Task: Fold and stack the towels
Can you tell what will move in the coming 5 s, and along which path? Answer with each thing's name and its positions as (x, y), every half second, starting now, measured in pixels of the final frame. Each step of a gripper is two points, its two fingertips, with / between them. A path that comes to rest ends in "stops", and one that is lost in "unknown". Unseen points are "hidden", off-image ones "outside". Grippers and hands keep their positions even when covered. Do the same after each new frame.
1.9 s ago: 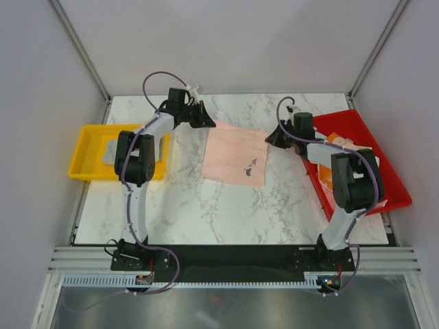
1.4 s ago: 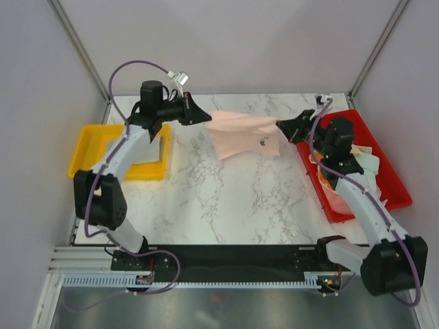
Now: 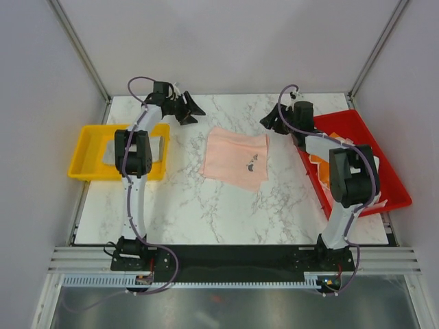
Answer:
robot's left gripper: (199, 121)/(206, 114) (204, 152)/(211, 149) (198, 171)/(204, 169) (202, 188)/(207, 186) (205, 177)/(214, 174) (204, 180)/(214, 177) (204, 178)/(212, 176) (202, 178)/(212, 175) (206, 176)/(206, 176) (207, 143)/(207, 143) (199, 163)/(199, 163)
robot's right gripper: (262, 122)/(271, 125) (263, 154)/(266, 154) (258, 181)/(259, 182) (268, 184)/(270, 184) (265, 166)/(271, 167) (263, 176)/(270, 178) (264, 175)/(269, 177) (264, 175)/(268, 177) (265, 176)/(265, 176) (259, 160)/(259, 160) (251, 188)/(251, 188)

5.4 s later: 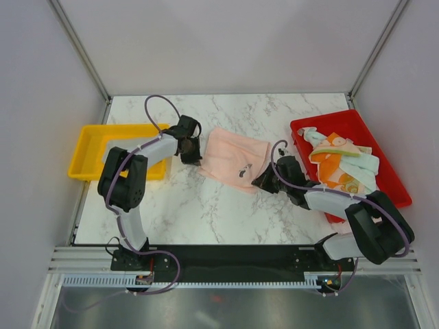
pink towel with small print: (235, 160) (235, 161) (235, 161) (235, 161) (235, 162) (235, 163) (232, 169) (233, 173) stops
robot's left gripper: (199, 164)/(199, 164) (197, 169)/(197, 169) (198, 169)/(198, 169) (195, 175)/(198, 175) (194, 169)/(205, 167) (203, 173)/(203, 173) (203, 191)/(204, 191) (196, 160)/(206, 157) (216, 175)/(224, 173) (219, 180)/(227, 178) (220, 179)/(228, 176)
robot's right gripper: (253, 183)/(253, 183) (257, 191)/(257, 191) (257, 192)/(257, 192) (257, 193)/(258, 193) (253, 192)/(259, 195) (257, 195)/(257, 195) (262, 199)/(262, 199) (266, 190)/(274, 191) (262, 143)/(271, 146) (263, 148)/(263, 148) (269, 143)/(269, 143)

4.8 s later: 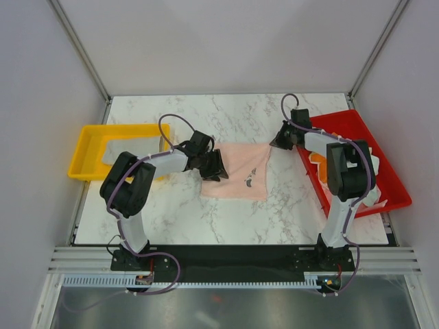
robot's left gripper: (220, 180)/(228, 177) (219, 164)/(229, 160) (206, 149)/(215, 146) (204, 148)/(213, 145) (207, 145)/(207, 145) (203, 142)/(208, 139) (190, 142)/(201, 137) (198, 184)/(208, 181) (200, 190)/(208, 188) (207, 190)/(207, 190) (207, 191)/(207, 191)
robot's right gripper: (271, 144)/(271, 144) (266, 145)/(272, 148) (265, 170)/(268, 171) (260, 189)/(262, 189) (260, 188)/(262, 189) (261, 188)/(263, 188) (265, 188)/(271, 190) (266, 194)/(271, 195) stops

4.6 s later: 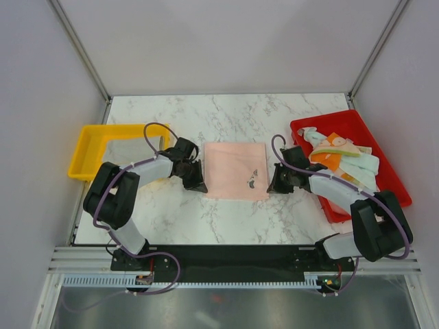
pink towel with small print: (236, 171) (236, 171) (238, 173) (241, 174) (241, 175) (244, 177) (243, 176) (242, 176) stops
robot's left gripper: (207, 191)/(207, 191) (207, 191)/(207, 191) (208, 191)/(208, 191) (209, 191)/(209, 191) (209, 191)/(209, 191) (210, 191)/(210, 191) (209, 190)/(209, 190) (206, 192)/(206, 192) (208, 176)/(213, 174) (251, 190)/(260, 193) (263, 196)/(272, 201)
robot's right gripper: (268, 191)/(268, 191) (269, 192)/(269, 192) (268, 205)/(268, 205) (267, 195)/(267, 195) (267, 199)/(267, 199) (267, 206)/(267, 206) (270, 205)/(270, 205) (272, 206)/(272, 206) (268, 199)/(273, 201) (275, 155)/(280, 159) (272, 156)/(277, 159)

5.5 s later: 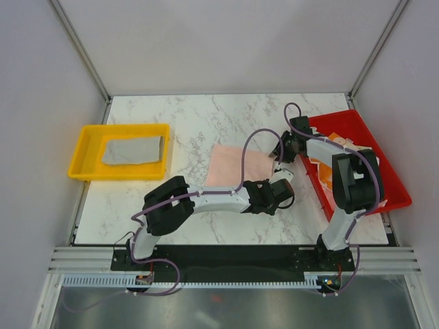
robot's left gripper: (266, 202)/(272, 206) (266, 207)/(266, 207) (267, 207)/(267, 207) (268, 210)/(268, 210) (269, 217)/(269, 217) (270, 217)/(270, 217) (270, 217)/(272, 218) (256, 164)/(266, 167) (212, 149)/(220, 151) stops
robot's right gripper: (271, 155)/(276, 159) (272, 158)/(274, 159) (274, 158)/(274, 158) (274, 157)/(276, 158) (278, 153)/(279, 153) (276, 163)/(276, 163) (273, 162)/(273, 162) (266, 157)/(271, 158) (266, 151)/(273, 152) (268, 161)/(274, 161) (270, 162)/(276, 162)

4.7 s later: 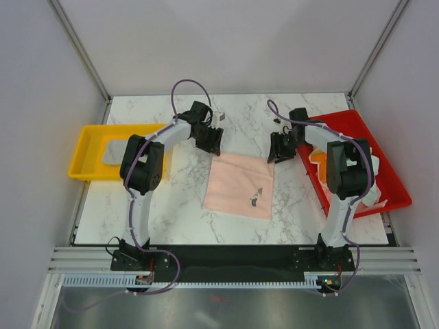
pink towel with small print: (240, 185) (240, 185) (240, 185) (238, 171) (240, 167) (241, 167) (241, 171) (242, 176) (242, 178) (243, 184) (243, 186)
robot's left gripper: (212, 152)/(220, 155) (213, 151)/(220, 154) (219, 153)/(219, 153) (214, 141)/(214, 141) (214, 135)/(214, 135) (213, 139)/(213, 139) (218, 157)/(218, 157) (215, 169)/(215, 169) (215, 175)/(215, 175) (214, 187)/(214, 187) (217, 178)/(217, 178)
robot's right gripper: (269, 162)/(275, 162) (269, 162)/(274, 162) (271, 161)/(271, 161) (269, 145)/(269, 145) (270, 140)/(270, 140) (272, 137)/(272, 137) (275, 154)/(275, 154) (272, 170)/(272, 170) (274, 181)/(274, 181) (273, 193)/(273, 193) (274, 179)/(274, 179)

